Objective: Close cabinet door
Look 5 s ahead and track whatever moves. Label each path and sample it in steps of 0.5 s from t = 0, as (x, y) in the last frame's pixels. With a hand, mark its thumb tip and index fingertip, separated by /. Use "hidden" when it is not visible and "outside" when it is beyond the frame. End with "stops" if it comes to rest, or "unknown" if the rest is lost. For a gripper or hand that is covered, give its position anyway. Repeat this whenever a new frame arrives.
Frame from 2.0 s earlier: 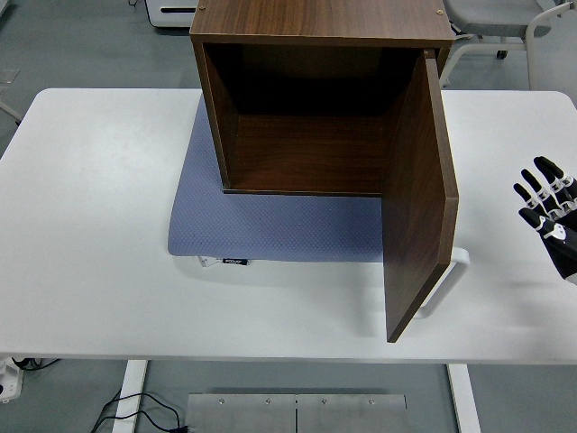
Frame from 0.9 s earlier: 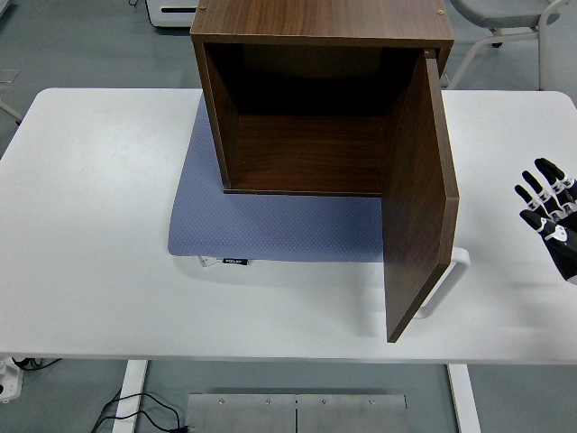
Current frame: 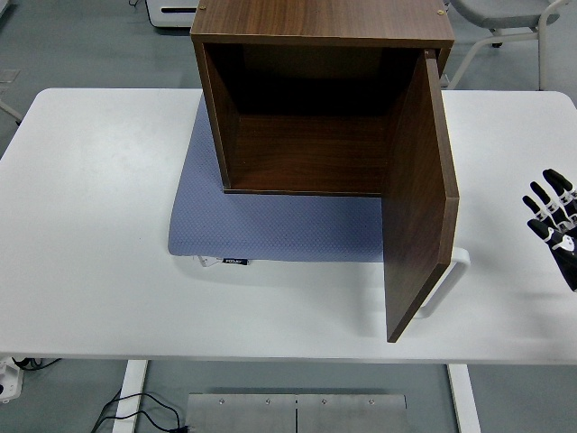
wooden cabinet door with white handle: (418, 198) (418, 198) (418, 198) (418, 198) (418, 198) (418, 198) (418, 198) (418, 198) (418, 198) (405, 197) (389, 194)
black and white robot hand: (528, 222)/(524, 198) (537, 240)/(530, 216) (562, 290)/(547, 261) (568, 317)/(542, 277) (545, 339)/(514, 292) (502, 362)/(472, 308) (480, 363)/(451, 309) (457, 355)/(431, 302) (441, 347)/(421, 294) (423, 334)/(399, 286) (402, 330)/(373, 277)

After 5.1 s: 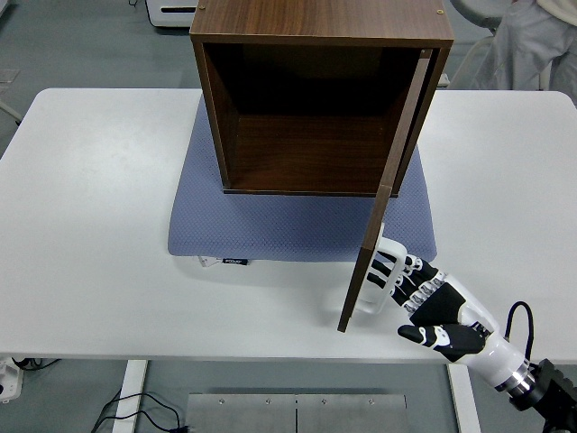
wooden cabinet door with white handle: (386, 193) (376, 189) (362, 181) (347, 170) (335, 160) (327, 150) (323, 140) (320, 127) (319, 119) stops
black and white robot hand: (398, 330)/(368, 275) (390, 319)/(357, 265) (372, 310)/(338, 256) (358, 287)/(323, 237) (330, 283)/(297, 236) (315, 264)/(285, 223) (300, 245)/(276, 210) (302, 206)/(284, 182) (309, 166)/(293, 152) (312, 174)/(291, 154) (333, 199)/(309, 169)

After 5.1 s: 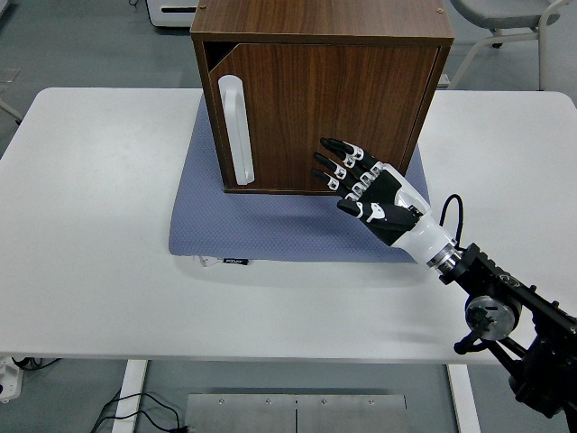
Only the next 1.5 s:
black and white robot hand: (338, 204)/(313, 171) (369, 235)/(343, 196) (431, 238)/(408, 202) (475, 221)/(460, 191)

